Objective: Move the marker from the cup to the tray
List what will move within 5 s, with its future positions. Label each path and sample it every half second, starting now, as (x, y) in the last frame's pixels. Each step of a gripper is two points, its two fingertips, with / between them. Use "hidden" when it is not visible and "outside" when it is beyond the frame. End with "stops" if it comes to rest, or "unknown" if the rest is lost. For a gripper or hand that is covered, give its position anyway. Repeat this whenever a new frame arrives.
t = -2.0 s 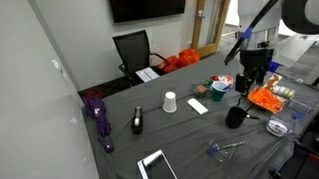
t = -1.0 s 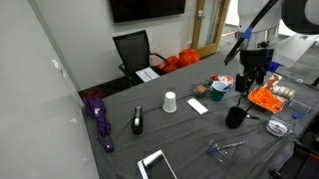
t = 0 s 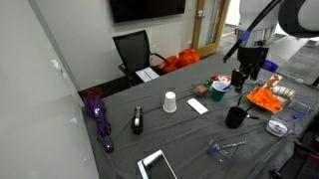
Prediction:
gripper: (251, 79)/(238, 91) (249, 70)/(235, 80) (245, 67)/(230, 74) (236, 68)/(222, 73) (236, 68)/(222, 73) (234, 68)/(219, 71) (226, 74)/(212, 76) (224, 76)/(210, 76) (226, 75)/(213, 76) (231, 74)/(220, 75) (234, 73)/(224, 75)

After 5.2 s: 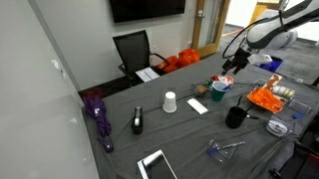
blue-capped marker: (221, 91) (221, 91) (221, 91) (221, 91) (221, 91) (221, 91) (222, 92) (222, 91) (222, 89) (220, 85) (219, 81)
gripper: (234, 73)/(224, 75) (234, 76)/(223, 77) (235, 81)/(224, 83) (236, 83)/(225, 85) (235, 84)/(224, 86) (233, 85)/(225, 87) (230, 88)/(228, 89) (230, 88)/(228, 89) (230, 85)/(228, 86) (230, 82)/(227, 82) (228, 77)/(225, 77)

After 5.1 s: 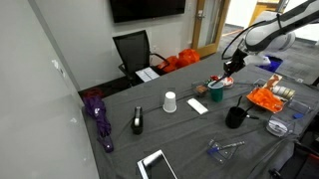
blue-capped marker: (219, 81) (217, 78) (217, 76) (224, 75) (231, 80) (231, 79) (234, 77) (245, 84) (244, 101) (241, 108) (244, 116)
gripper: (228, 76)/(225, 76) (226, 73)/(224, 73) (225, 72)/(223, 72) (232, 71)/(230, 71) (241, 74)/(238, 74) (241, 74)/(238, 74) (243, 69)/(241, 69) (261, 70)/(260, 70) (258, 91)/(257, 91) (254, 97)/(254, 97) (256, 100)/(256, 100)

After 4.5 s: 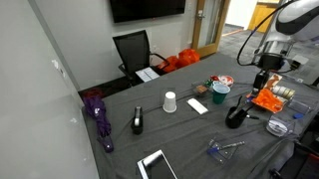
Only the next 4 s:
blue-capped marker: (240, 108) (244, 116) (248, 123) (242, 134) (237, 140) (237, 144) (236, 145) stops
gripper: (254, 97)/(254, 97) (256, 99)/(255, 99) (259, 111)/(259, 111) (255, 121)/(254, 122) (248, 128)/(247, 129) (249, 133)/(249, 134) (248, 136)/(249, 137) (246, 133)/(248, 137) (253, 128)/(258, 136)

